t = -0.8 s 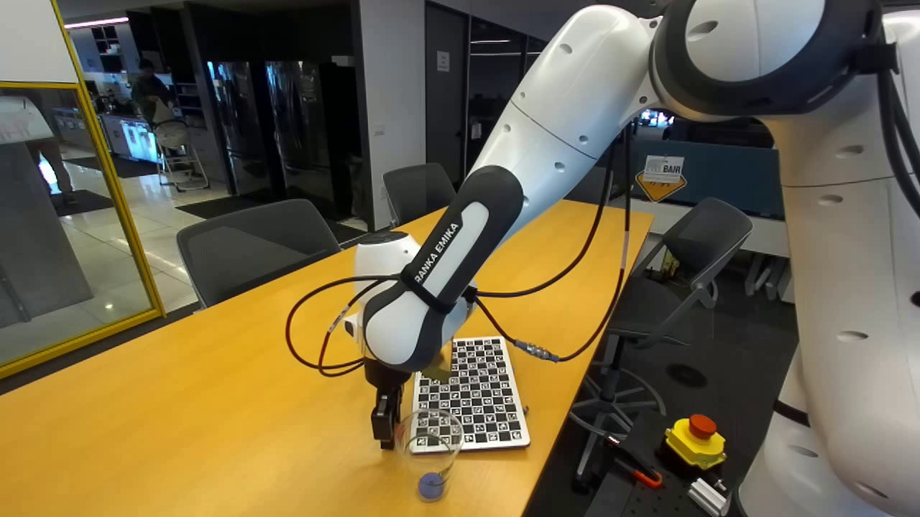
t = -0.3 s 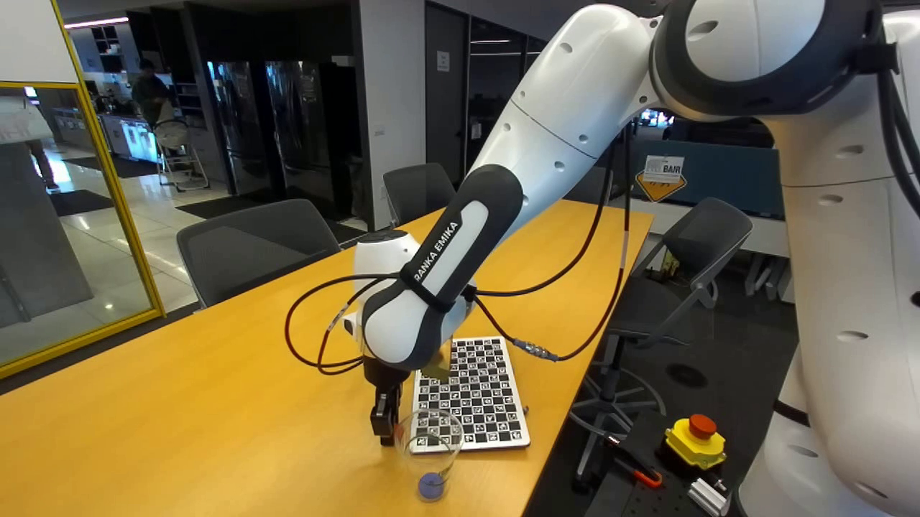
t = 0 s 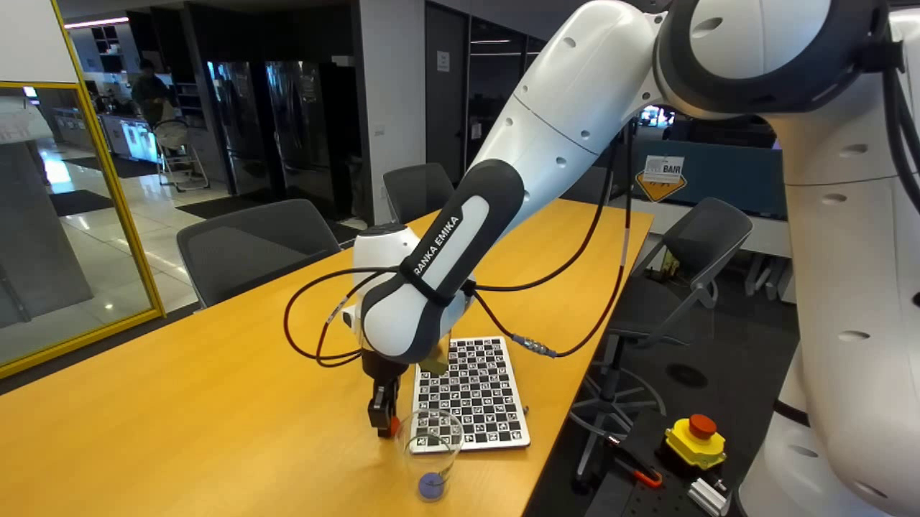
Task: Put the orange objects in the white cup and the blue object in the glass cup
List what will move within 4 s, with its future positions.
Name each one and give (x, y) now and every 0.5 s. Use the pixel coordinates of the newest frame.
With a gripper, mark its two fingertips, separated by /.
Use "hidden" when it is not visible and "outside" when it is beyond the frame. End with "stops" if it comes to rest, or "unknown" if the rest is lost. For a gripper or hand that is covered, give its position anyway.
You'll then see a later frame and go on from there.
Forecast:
small orange object: (391, 425) (387, 355) (398, 301) (400, 294) (401, 298) hidden hidden hidden hidden
gripper: (389, 417)/(385, 434) (386, 350)/(381, 364) (399, 292)/(393, 304) (401, 289)/(395, 300) (402, 294)/(397, 304) (407, 290)/(397, 307) (417, 273)/(401, 294) (472, 264)/(448, 286) (520, 278)/(494, 303)

